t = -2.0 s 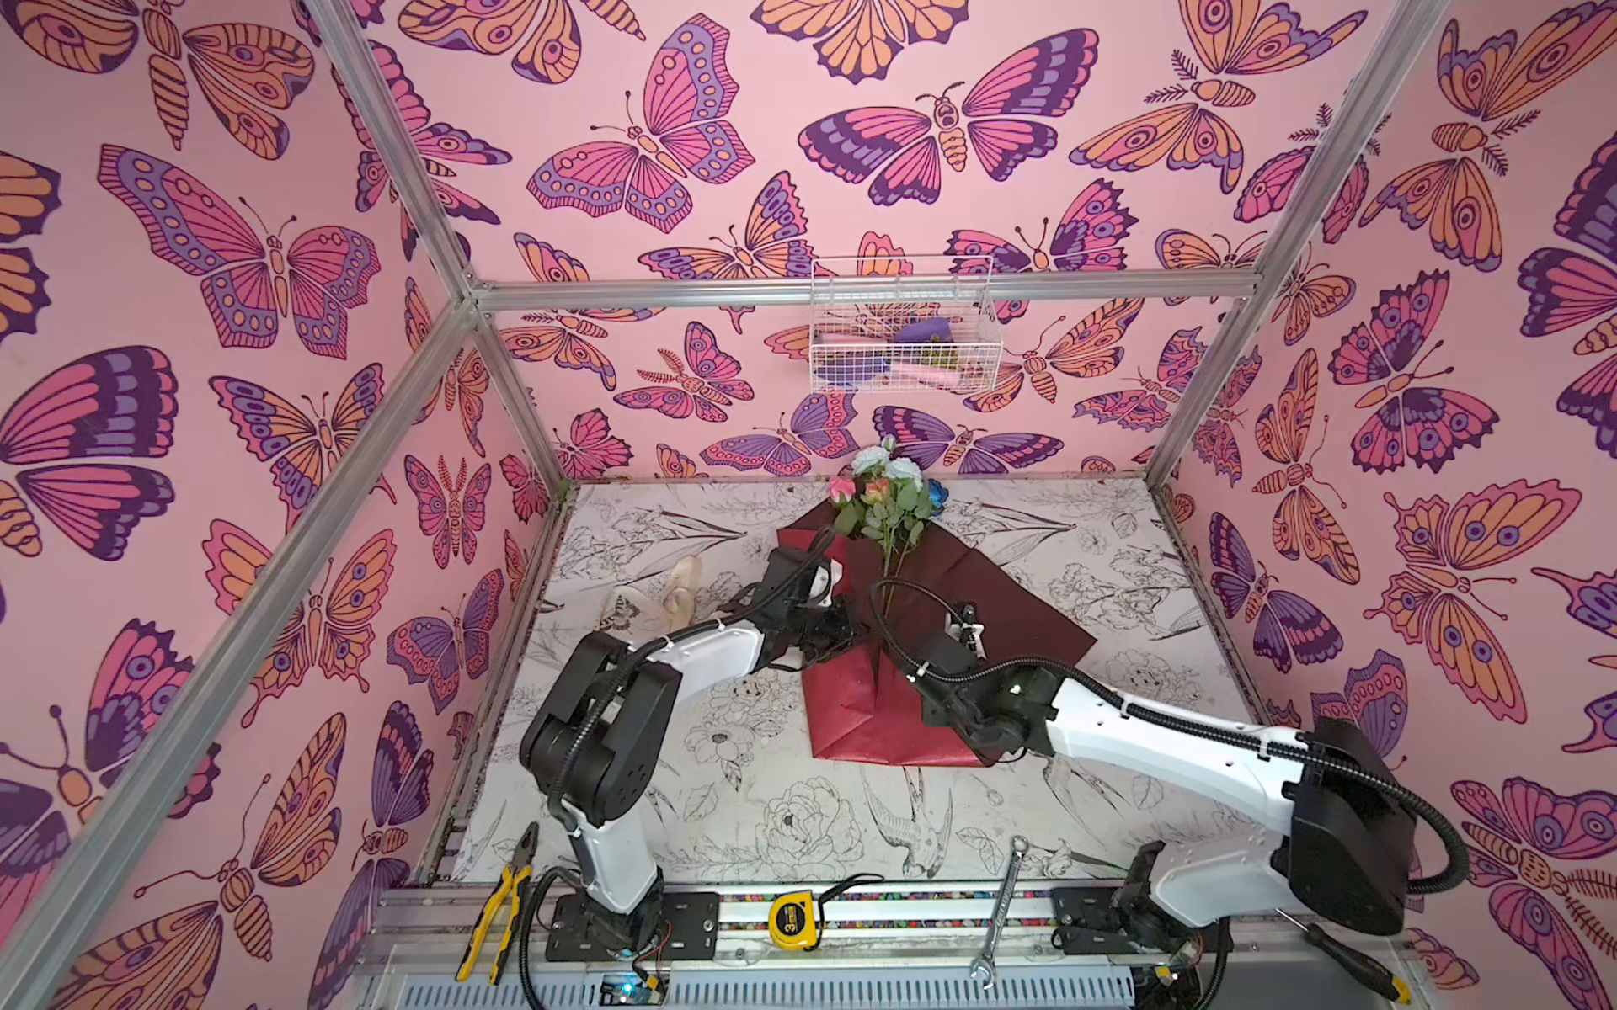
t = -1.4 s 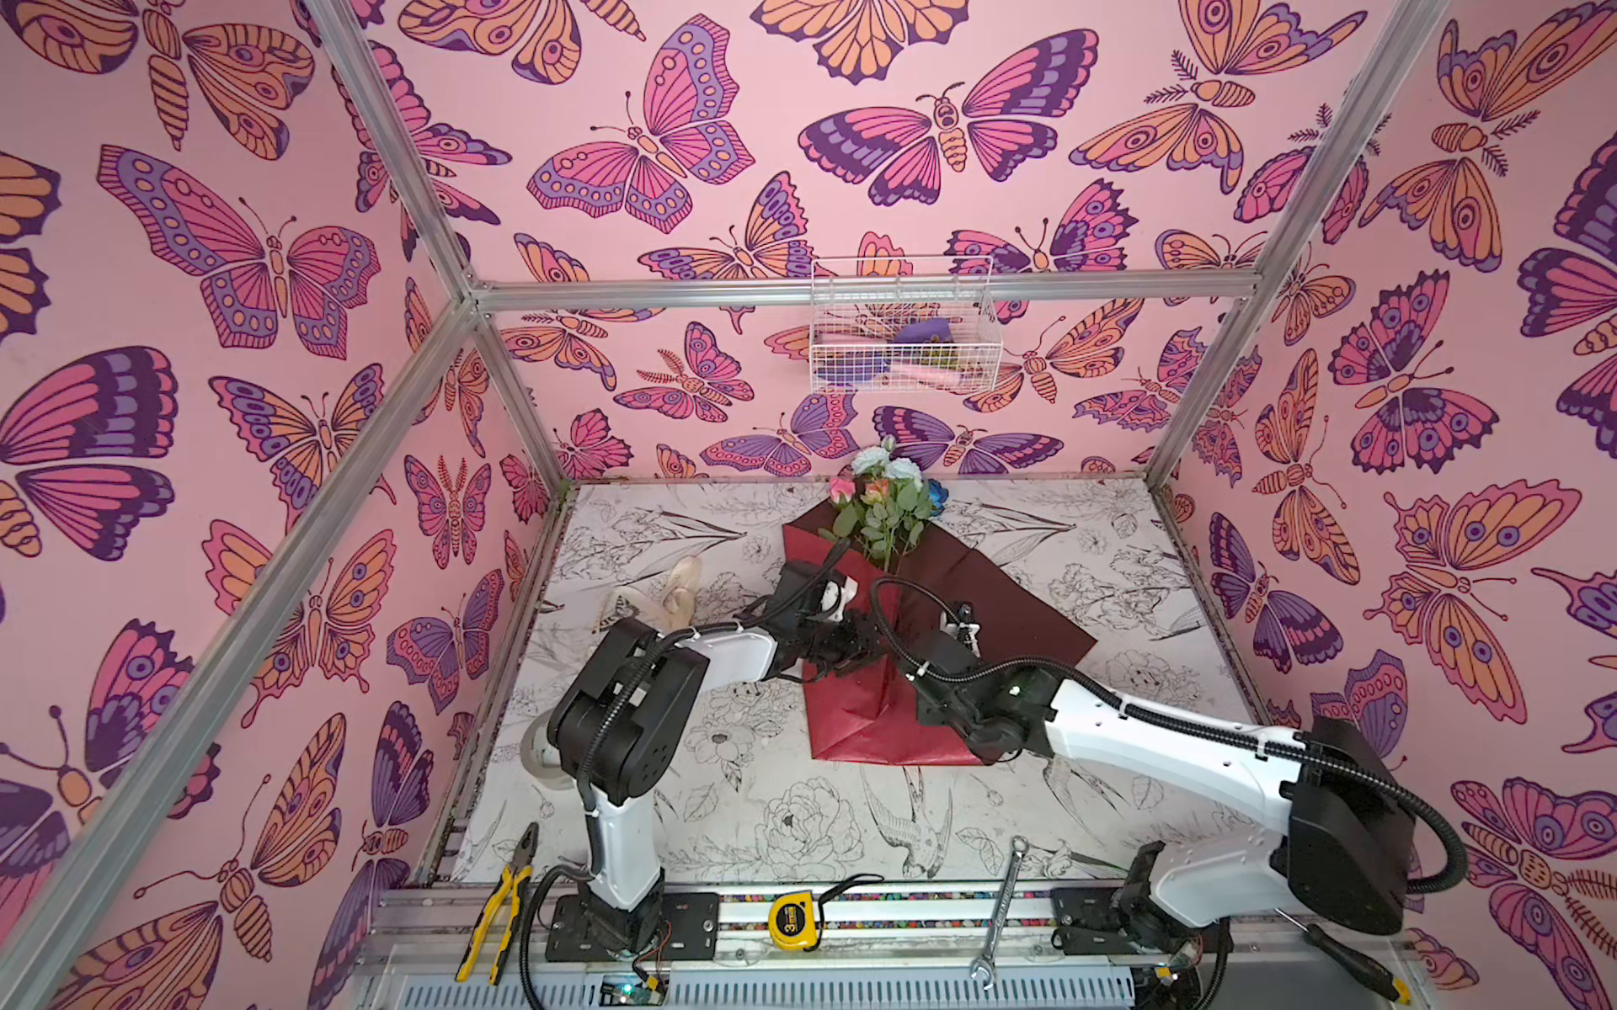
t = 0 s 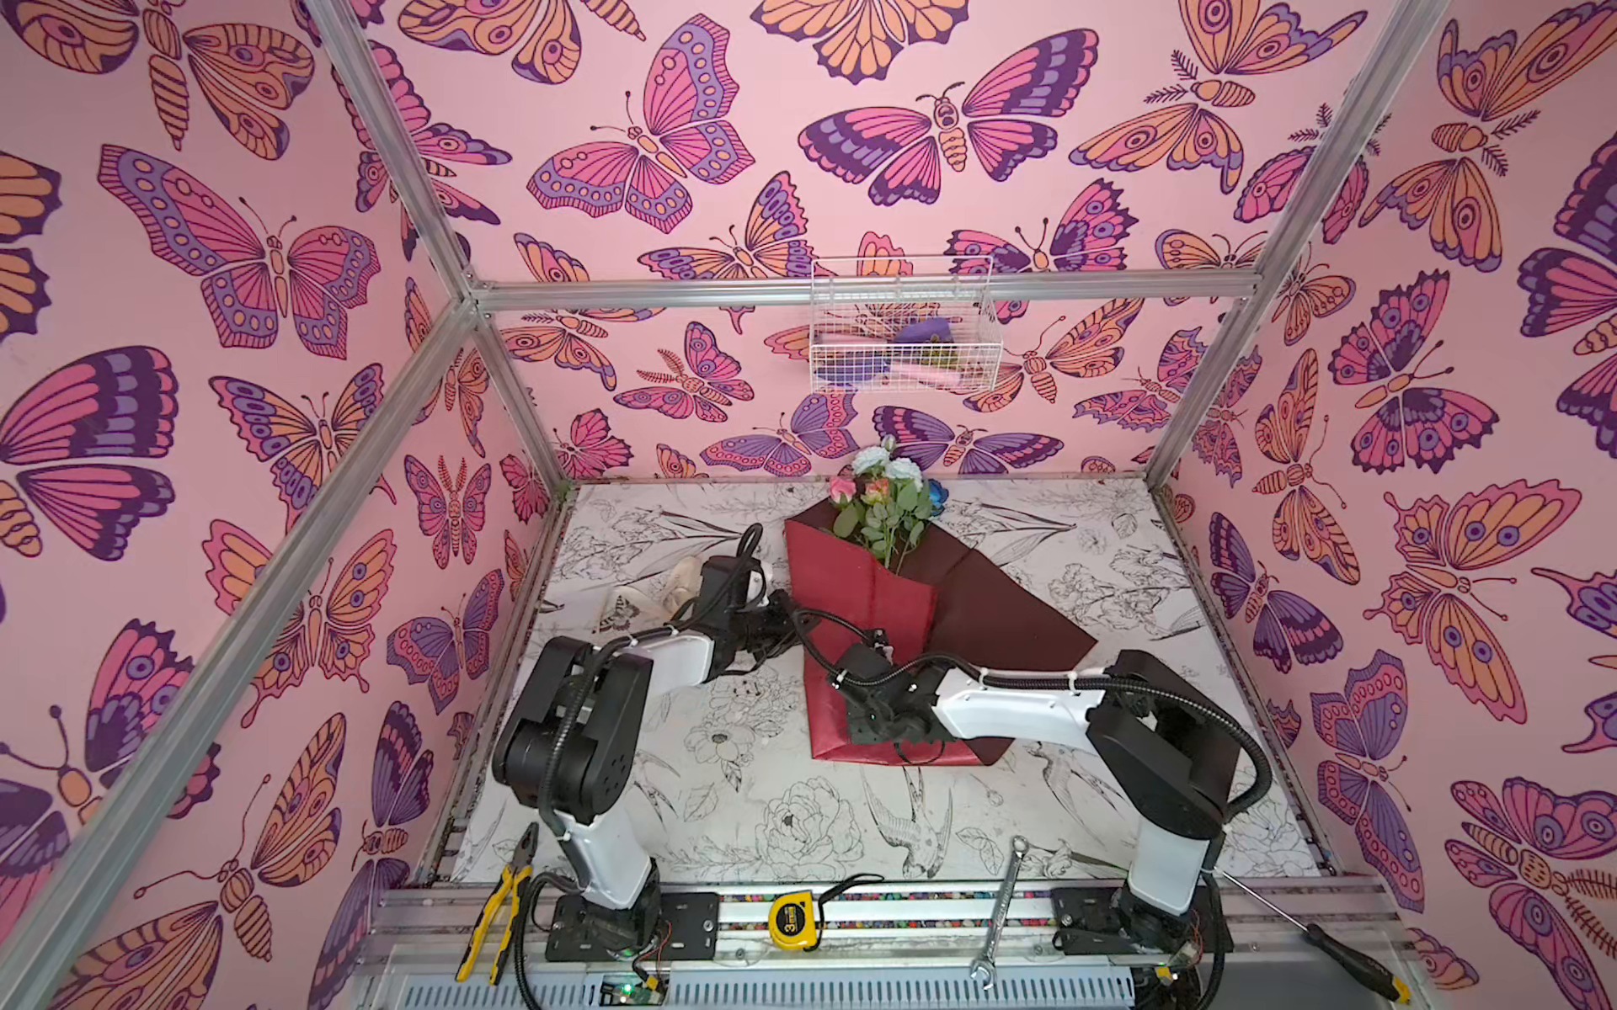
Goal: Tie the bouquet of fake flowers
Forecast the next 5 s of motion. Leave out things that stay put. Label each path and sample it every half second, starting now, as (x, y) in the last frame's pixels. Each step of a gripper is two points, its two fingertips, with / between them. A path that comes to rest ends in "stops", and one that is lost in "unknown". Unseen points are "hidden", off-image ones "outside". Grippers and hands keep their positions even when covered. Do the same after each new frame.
robot's left gripper: (815, 624)/(821, 618) (803, 611)/(807, 606) (796, 607)/(802, 601) (814, 634)/(819, 629) (811, 634)/(814, 631) (801, 570)/(804, 565) (791, 553)/(797, 545) (802, 602)/(811, 595) (838, 669)/(881, 670) (839, 687)/(894, 699) (852, 705)/(889, 711)
robot's right gripper: (860, 715)/(873, 714) (857, 718)/(869, 717) (859, 726)/(871, 726) (845, 696)/(858, 695) (826, 720)/(837, 719) (819, 723)/(830, 723) (827, 723)/(841, 723) (853, 701)/(882, 701) (928, 737)/(971, 749) (969, 760)/(1021, 787) (941, 758)/(986, 790)

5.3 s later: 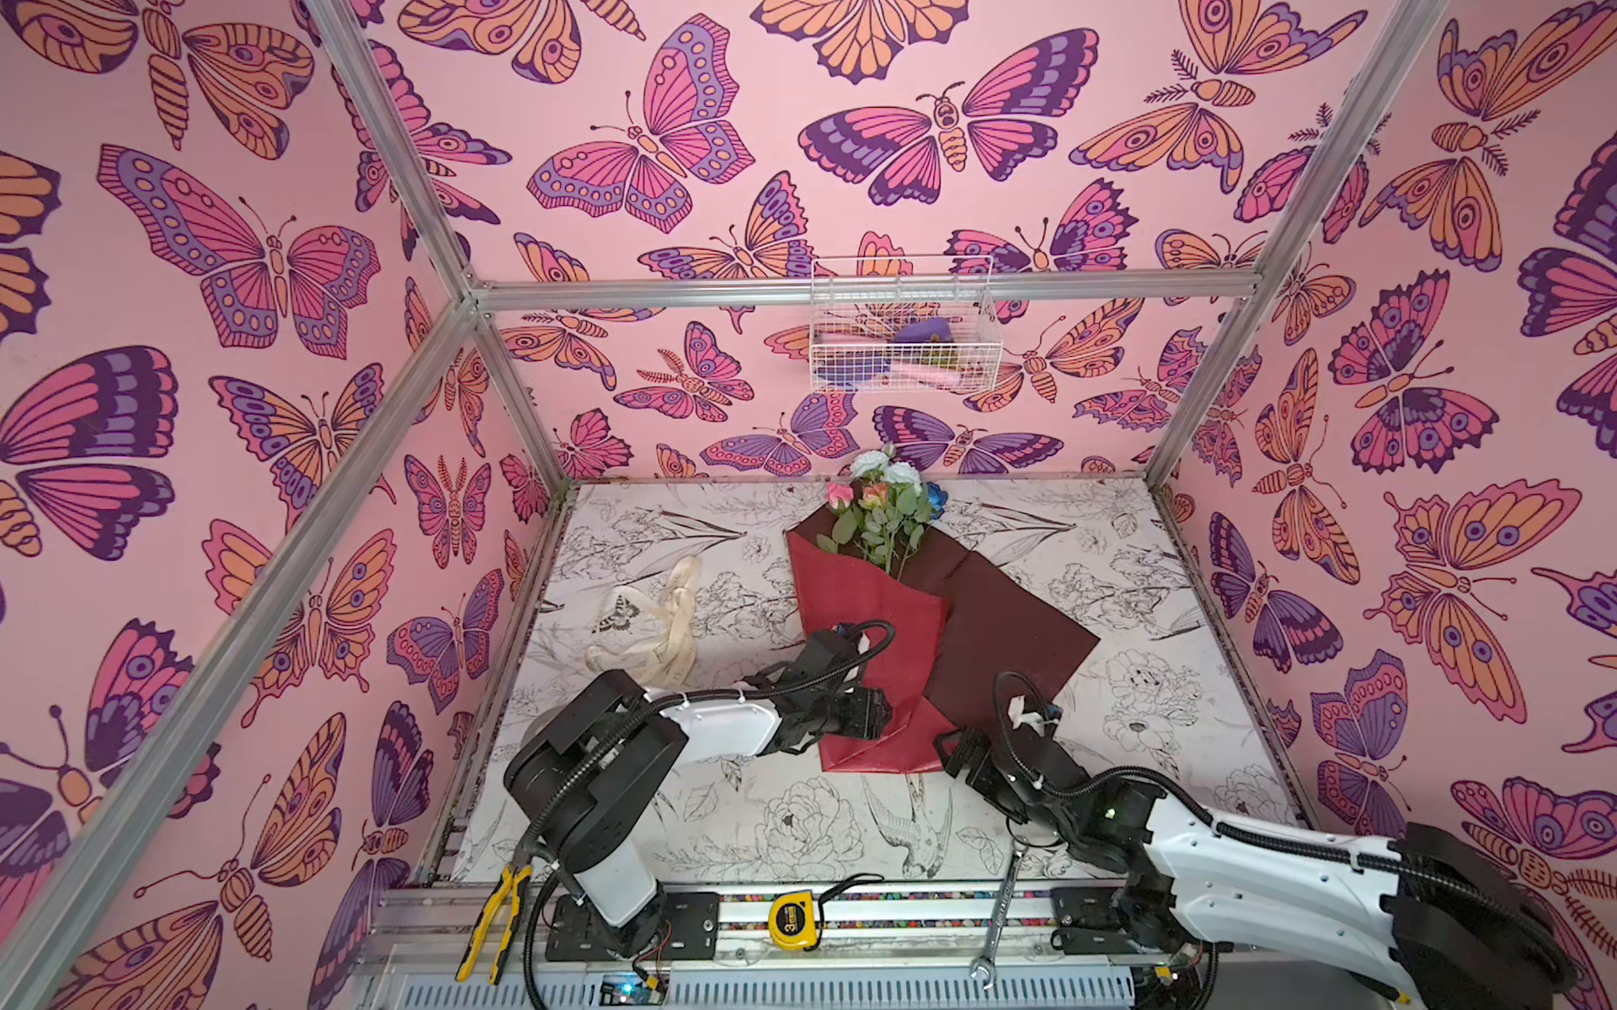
fake flower bouquet in red wrapping paper: (915, 621) (915, 621) (916, 623) (919, 624) (915, 613) (892, 603) (878, 601) stops
robot's left gripper: (857, 709)/(891, 714) (858, 713)/(892, 717) (863, 720)/(895, 724) (876, 726)/(902, 730) (893, 732)/(915, 734) (896, 733)/(914, 734) (873, 735)/(891, 733) (795, 659)/(822, 644) (800, 595)/(825, 575) (814, 586)/(829, 573) (822, 575)/(823, 574)
robot's right gripper: (937, 738)/(978, 770) (960, 697)/(998, 729) (979, 696)/(1013, 719) (1011, 709)/(1019, 714) (1010, 696)/(1010, 696) (947, 671)/(948, 671) (897, 670)/(897, 670) (870, 670)/(871, 670) (852, 665)/(853, 665) (847, 670)/(847, 670) (833, 674)/(850, 672)

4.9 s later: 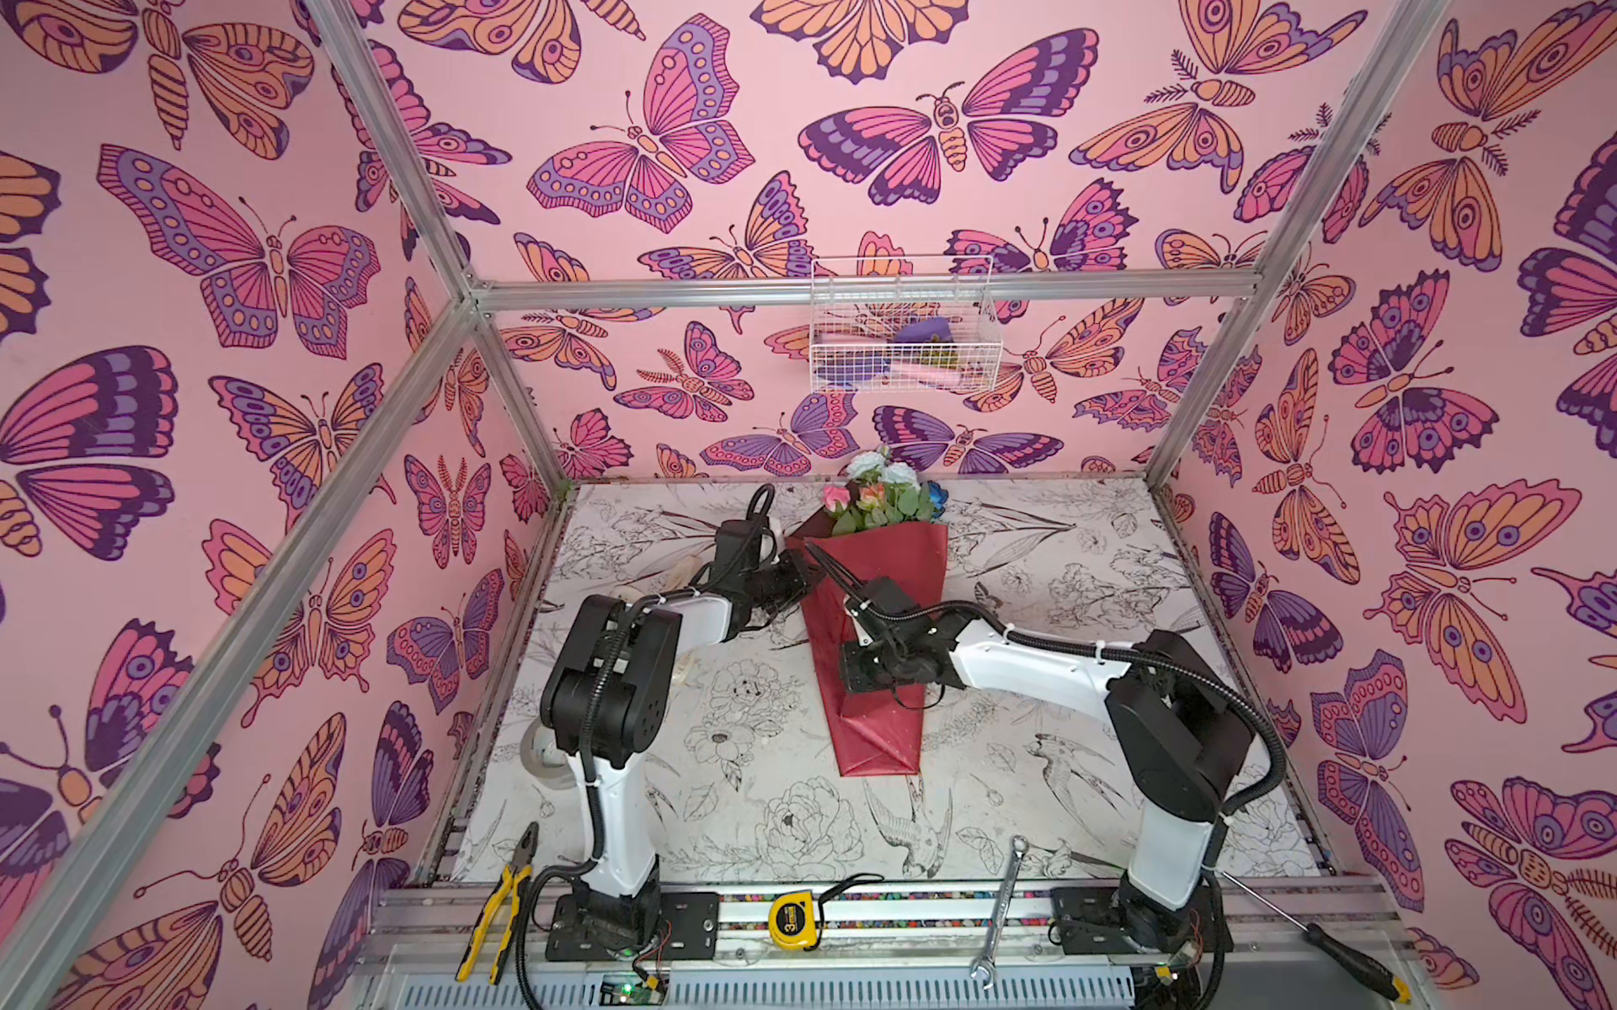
robot's left gripper: (824, 573)/(825, 573) (815, 578)/(816, 577) (815, 583)/(815, 583) (811, 582)/(812, 581) (809, 587)/(810, 587) (806, 589)/(810, 586) (778, 594)/(796, 582) (846, 710)/(854, 709) (849, 741)/(854, 740) stops
robot's right gripper: (836, 671)/(848, 670) (845, 688)/(860, 688) (842, 703)/(853, 705) (849, 706)/(858, 708) (857, 734)/(863, 736) stops

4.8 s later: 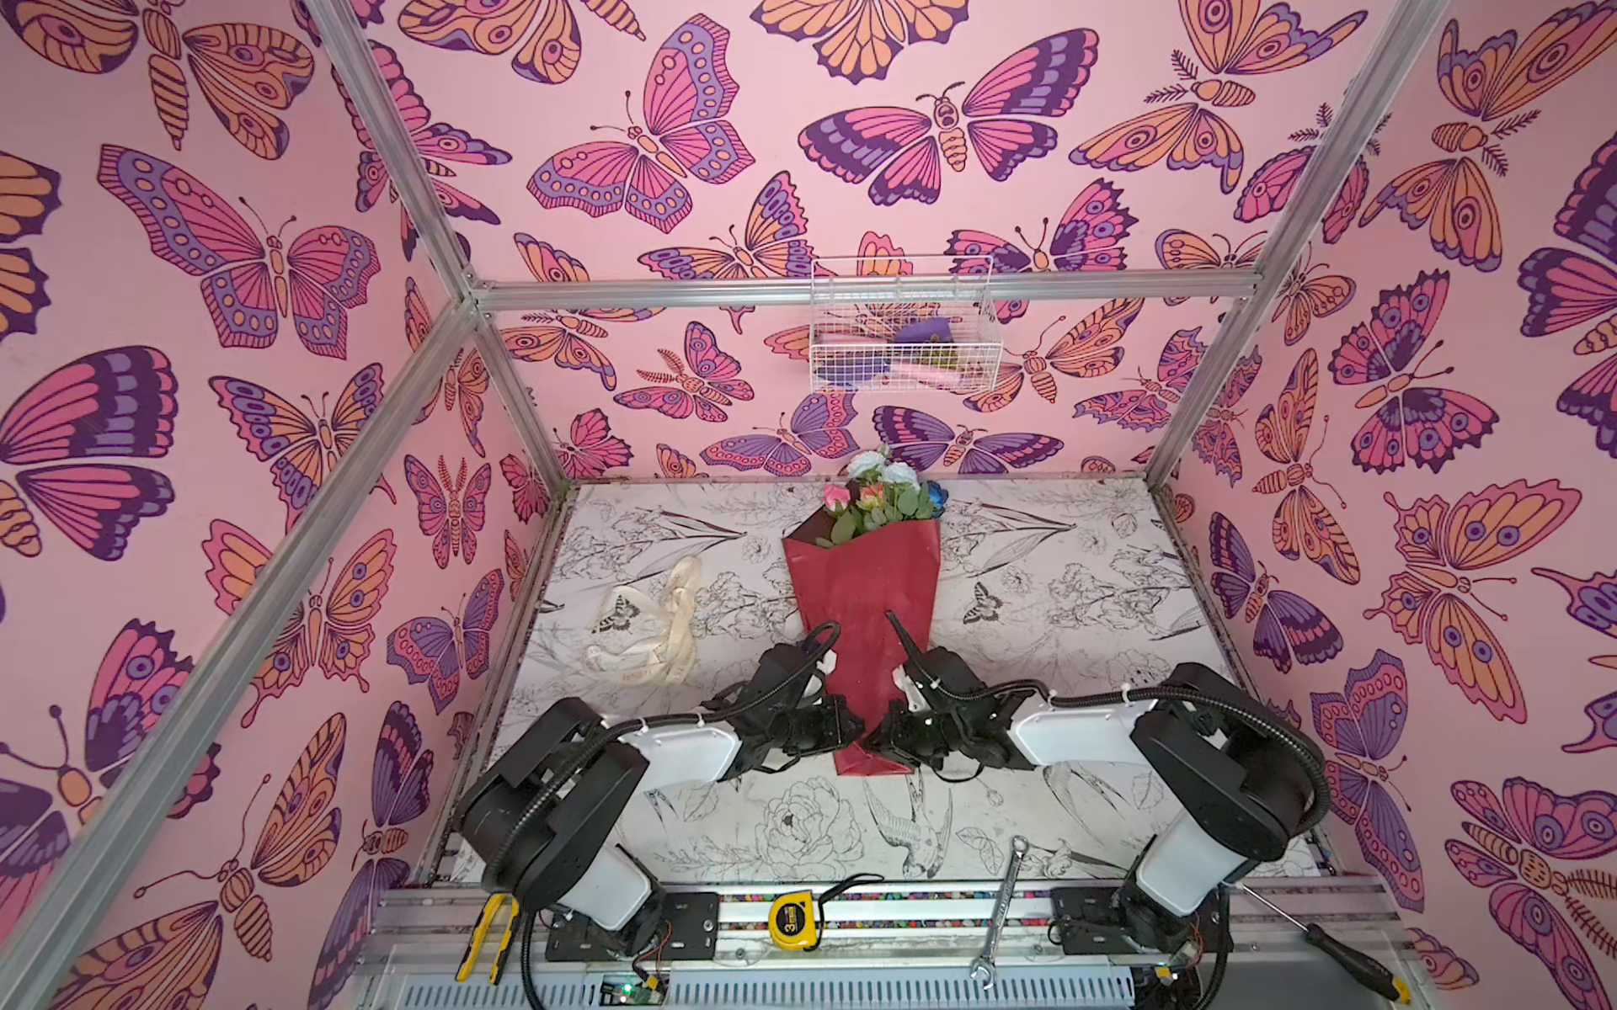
robot's left gripper: (859, 729)/(864, 728) (856, 745)/(857, 745) (854, 745)/(855, 744) (852, 746)/(853, 746) (860, 718)/(868, 716) (846, 730)/(847, 729) (846, 731)/(846, 730) (846, 732)/(848, 731) (847, 732)/(848, 732) (840, 735)/(854, 731) (790, 674)/(840, 656)
robot's right gripper: (863, 743)/(866, 745) (860, 740)/(864, 742) (869, 722)/(873, 725) (887, 701)/(891, 704) (879, 697)/(882, 700) (882, 688)/(886, 691) (896, 639)/(899, 642) (913, 596)/(916, 600) (928, 553)/(932, 557) (962, 530)/(974, 545) (962, 580)/(992, 602)

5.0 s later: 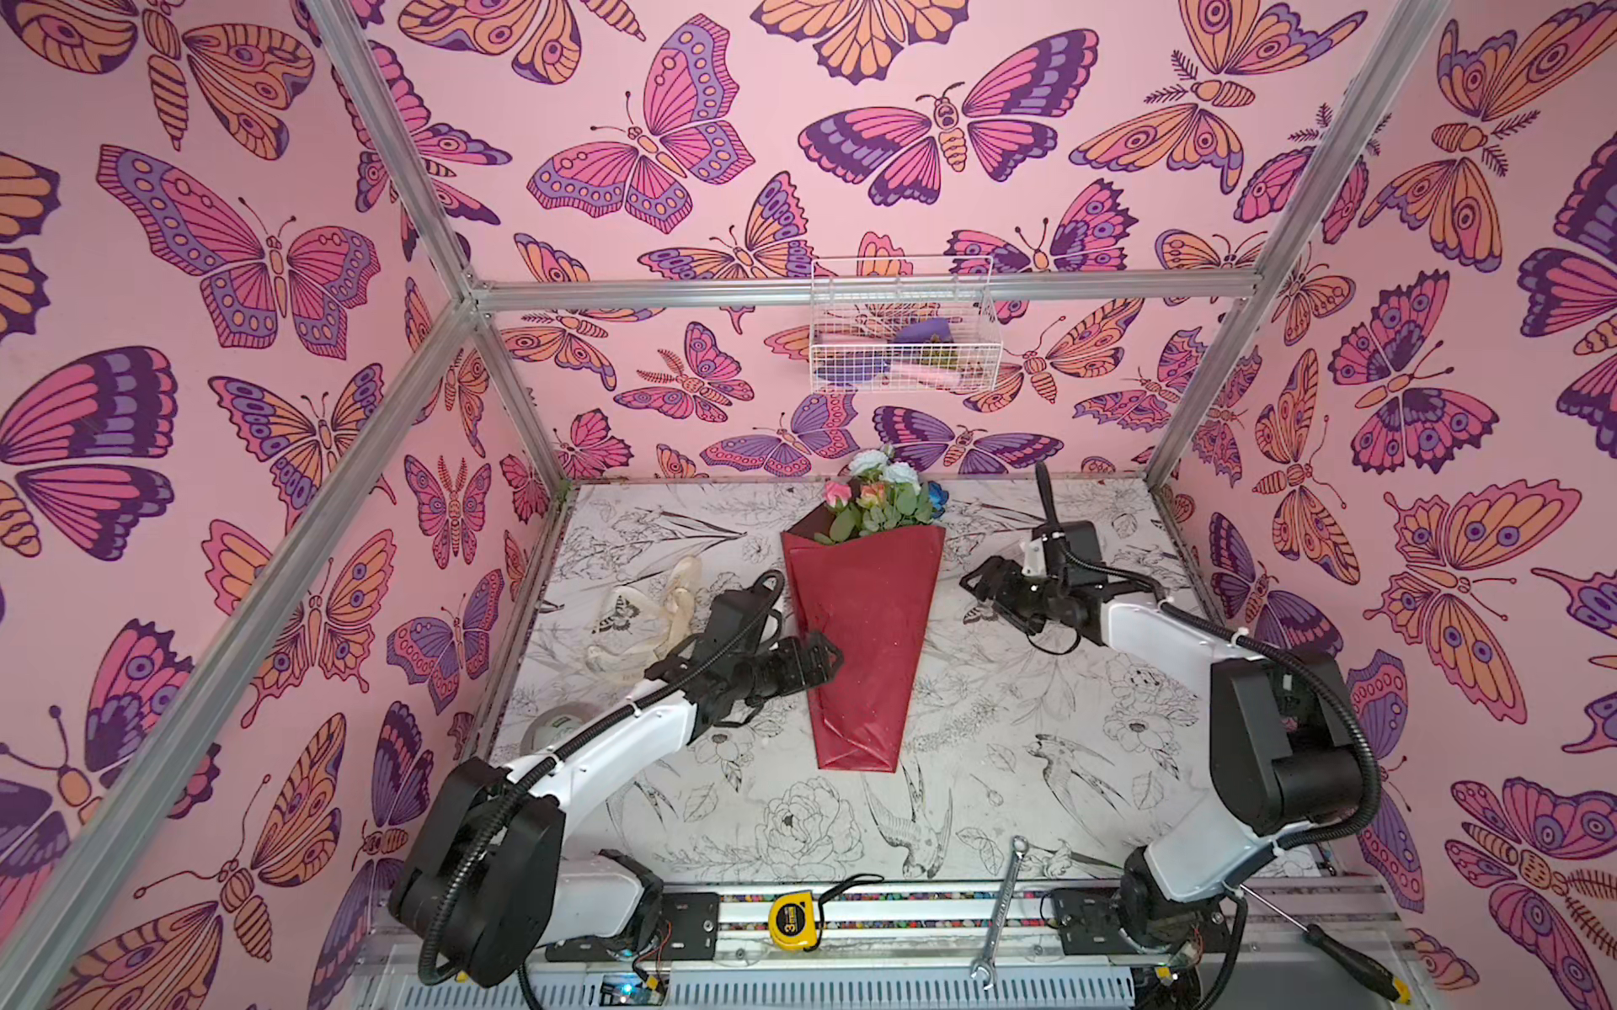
fake flower bouquet in red wrapping paper: (864, 596) (864, 596) (863, 595) (900, 600) (996, 618) (1070, 629) (1100, 633) (1112, 638) stops
robot's left gripper: (790, 674)/(840, 656) (770, 631)/(820, 613) (799, 616)/(816, 608) (825, 613)/(826, 613) (912, 625)/(926, 616) (862, 613)/(897, 586) (792, 603)/(835, 581) (733, 604)/(780, 582) (676, 621)/(727, 596) (658, 623)/(703, 602) (662, 638)/(702, 619)
robot's right gripper: (962, 580)/(992, 602) (909, 624)/(943, 641) (882, 591)/(905, 603) (905, 592)/(905, 592) (1034, 604)/(1035, 605) (1109, 601)/(1110, 601) (1141, 615)/(1142, 615) (1141, 626)/(1163, 641) (1163, 595)/(1208, 627) (1149, 625)/(1185, 651) (1111, 630)/(1137, 648)

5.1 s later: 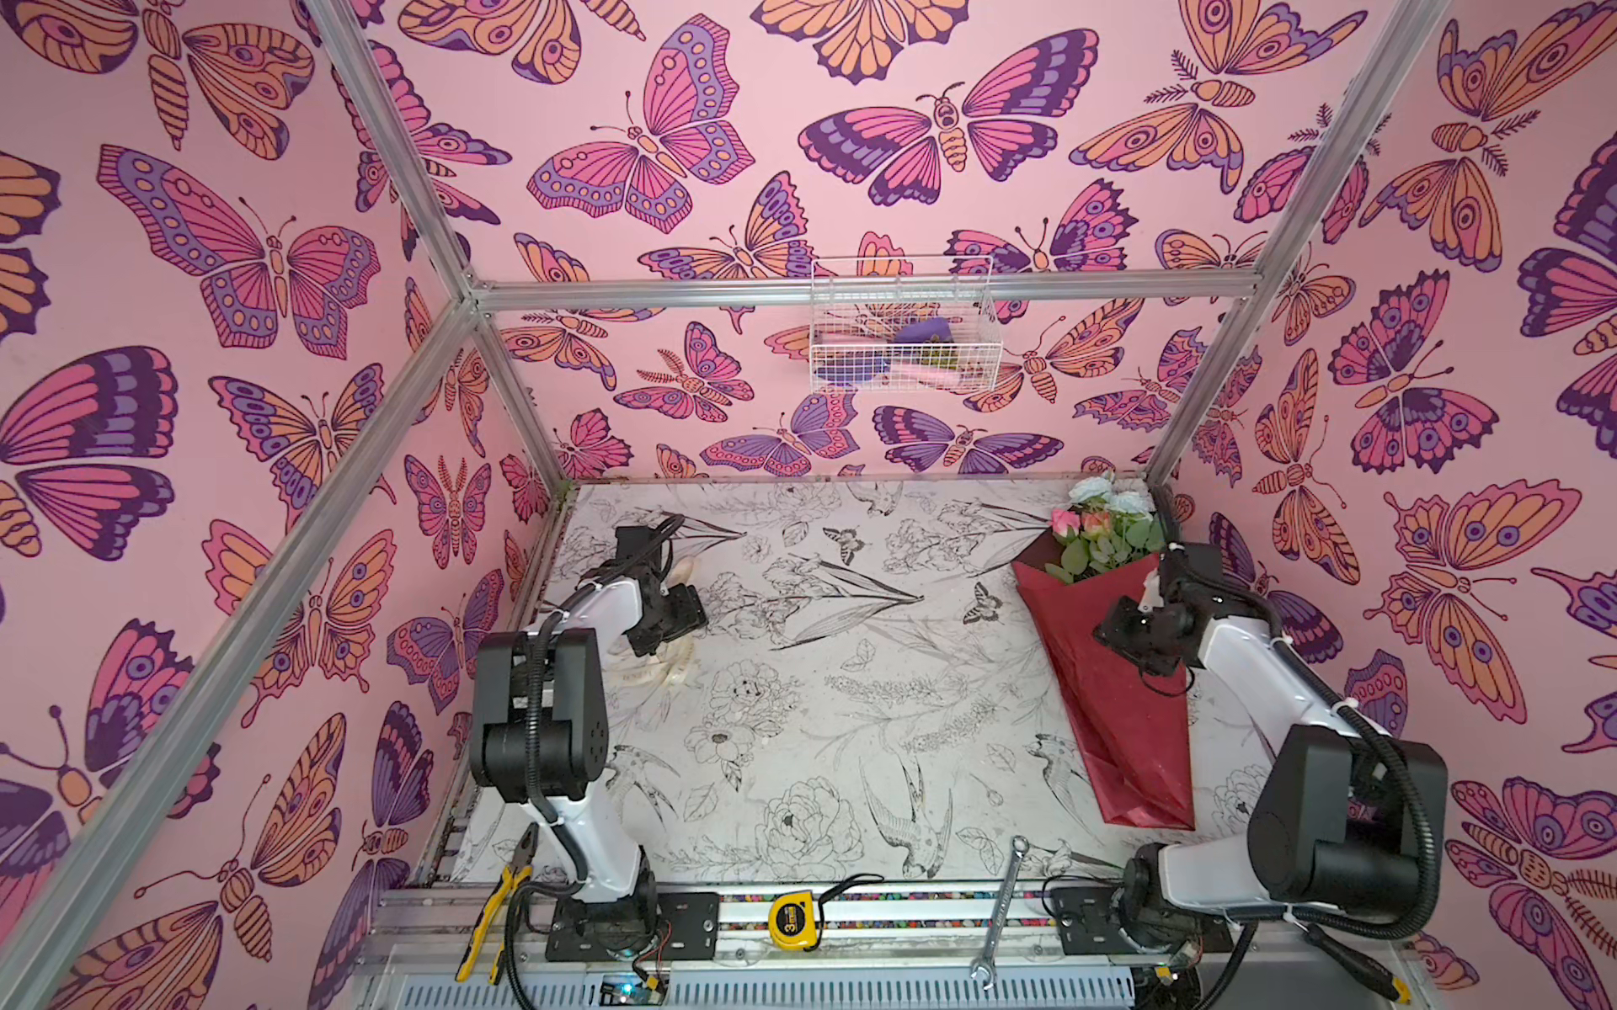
cream ribbon: (652, 629) (691, 638) (845, 656) (882, 657) (882, 658) (882, 659) (883, 661) (890, 636) (899, 594) (911, 563) (930, 573)
robot's left gripper: (661, 640)/(701, 620) (709, 633)/(709, 632) (848, 644)/(876, 635) (787, 628)/(813, 614) (801, 628)/(825, 613) (791, 636)/(827, 613) (813, 631)/(841, 614) (796, 624)/(826, 606) (783, 622)/(813, 604) (806, 627)/(837, 613) (864, 628)/(894, 659)
robot's right gripper: (1094, 629)/(1120, 645) (1029, 618)/(1055, 628) (976, 639)/(1003, 643) (954, 664)/(981, 666) (908, 667)/(934, 668) (899, 651)/(900, 651) (912, 630)/(912, 630) (891, 584)/(891, 584) (908, 442)/(909, 442) (942, 414)/(943, 414) (939, 433)/(939, 433)

